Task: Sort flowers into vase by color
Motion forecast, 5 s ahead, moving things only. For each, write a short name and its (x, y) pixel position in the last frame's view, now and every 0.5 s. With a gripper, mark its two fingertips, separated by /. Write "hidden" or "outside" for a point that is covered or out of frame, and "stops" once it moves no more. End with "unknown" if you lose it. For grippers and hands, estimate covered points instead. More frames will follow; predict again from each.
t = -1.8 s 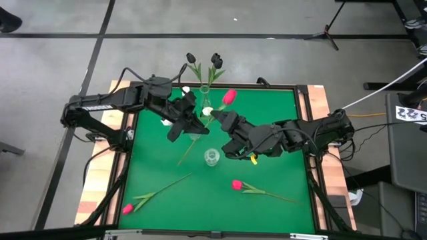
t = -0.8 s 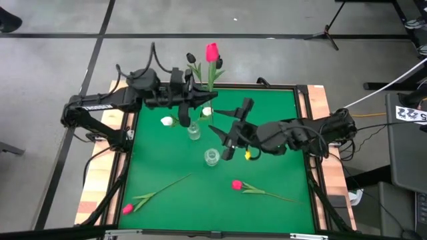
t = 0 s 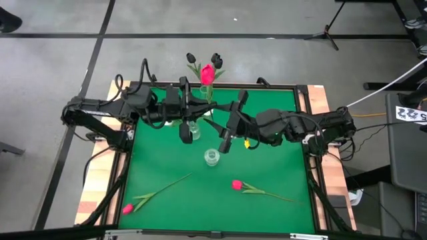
pink tulip: (209, 90) (212, 92) (226, 93) (252, 102) (278, 110) (269, 117) (251, 122) (235, 127) (228, 129) (223, 131) (222, 134)
robot's left gripper: (216, 105)/(216, 105) (217, 106)/(217, 107) (205, 106)/(205, 119) (170, 94)/(170, 107) (163, 93)/(163, 104) stops
robot's right gripper: (204, 118)/(209, 105) (207, 111)/(207, 110) (220, 99)/(220, 99) (255, 108)/(255, 108) (264, 124)/(264, 124) (263, 116)/(263, 115) (230, 132)/(230, 132) (217, 141)/(217, 141) stops

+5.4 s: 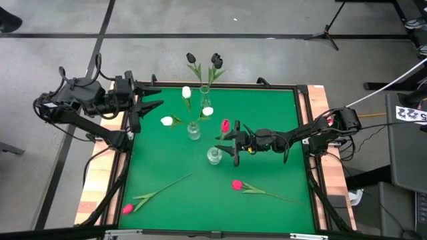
pink tulip: (222, 137) (224, 144) (232, 149) (232, 151) stops
pink tulip: (259, 191) (259, 191) (259, 191) (259, 191) (259, 191) (259, 191) (259, 191) (259, 190) (257, 185) (256, 171) (258, 148)
robot's right gripper: (215, 146)/(215, 139) (215, 151)/(215, 141) (217, 156)/(215, 144) (235, 163)/(229, 155) (258, 165)/(256, 154) (257, 191)/(257, 179) (255, 195)/(256, 183) (256, 195)/(257, 184) (257, 187)/(257, 186) (251, 171)/(251, 171) (263, 130)/(263, 130)

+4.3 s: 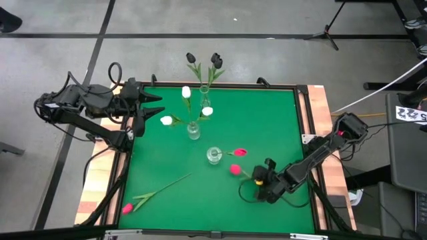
pink tulip: (255, 181) (257, 158) (259, 135) (246, 120) (244, 116) (238, 121) (228, 125) (223, 129) (219, 133) (217, 136) (214, 139)
robot's right gripper: (253, 180)/(253, 180) (257, 148)/(257, 148) (262, 124)/(262, 124) (241, 127)/(241, 127) (240, 112)/(240, 112) (236, 121)/(236, 121) (228, 125)/(228, 125) (220, 129)/(220, 129) (216, 133)/(216, 133) (214, 138)/(213, 135) (214, 143)/(212, 137)

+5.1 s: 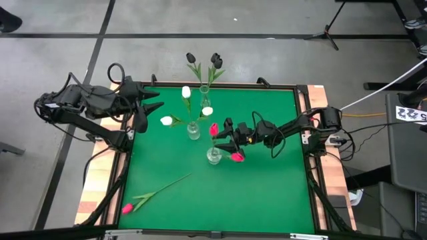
pink tulip: (213, 140) (219, 135) (222, 131) stops
pink tulip: (151, 196) (151, 196) (151, 196) (151, 196) (151, 196) (151, 196) (151, 196) (151, 196) (151, 195) (148, 191) (144, 185)
white tulip: (177, 122) (177, 122) (175, 127) (174, 130) (178, 121) (182, 112) (183, 108) stops
white tulip: (188, 105) (188, 105) (188, 105) (189, 105) (193, 104) (196, 102) stops
robot's left gripper: (160, 95)/(163, 103) (160, 96)/(163, 105) (164, 121)/(167, 130) (152, 158)/(155, 166) (138, 178)/(143, 185) (136, 191)/(142, 198) (138, 189)/(143, 199) (147, 186)/(151, 198) (153, 188)/(156, 198) (153, 191)/(153, 192) (150, 184)/(150, 184)
robot's right gripper: (214, 145)/(212, 138) (225, 132)/(220, 125) (239, 116)/(233, 110) (243, 113)/(237, 107) stops

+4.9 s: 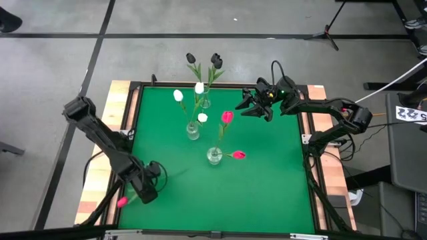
pink tulip: (144, 186) (144, 180) (145, 173) (146, 171) (152, 177) (168, 165) (178, 167) (183, 163) (187, 160) stops
robot's left gripper: (151, 187)/(151, 187) (153, 175)/(153, 175) (154, 170)/(154, 170) (156, 165)/(156, 165) (163, 170)/(163, 170) (178, 156)/(178, 156) (188, 157)/(188, 157) (194, 152)/(194, 152) (197, 148)/(197, 148) (198, 148)/(198, 148) (197, 140)/(197, 140)
robot's right gripper: (241, 113)/(236, 108) (246, 100)/(241, 93) (250, 94)/(242, 84) (237, 118)/(232, 106) (218, 144)/(212, 132) (204, 155)/(199, 144) (200, 151)/(196, 140) (198, 145)/(194, 135) (198, 139)/(197, 135) (199, 137)/(199, 137) (200, 136)/(200, 136)

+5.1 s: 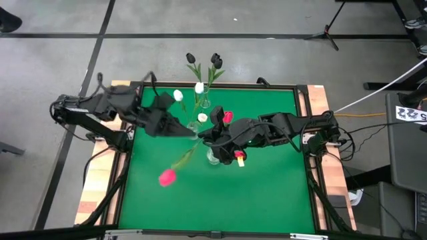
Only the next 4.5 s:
pink tulip: (229, 155) (229, 155) (229, 155) (228, 155) (227, 155) (226, 156) (226, 157) (224, 159) (221, 161) (221, 161)
pink tulip: (185, 158) (235, 122) (267, 106) (260, 118) (243, 123) (242, 126) (241, 130) (232, 130) (232, 132) (228, 133)
robot's left gripper: (195, 135)/(194, 135) (163, 103)/(158, 105) (155, 103)/(152, 107) (156, 104)/(153, 108) (152, 102)/(149, 107) (147, 99)/(144, 103) (147, 95)/(144, 100) stops
robot's right gripper: (200, 136)/(200, 136) (241, 99)/(241, 99) (263, 107)/(263, 107) (249, 122)/(249, 122) (224, 130)/(224, 130) (230, 134)/(230, 134) (227, 140)/(227, 140) (218, 141)/(218, 141) (218, 139)/(218, 139) (214, 142)/(214, 142)

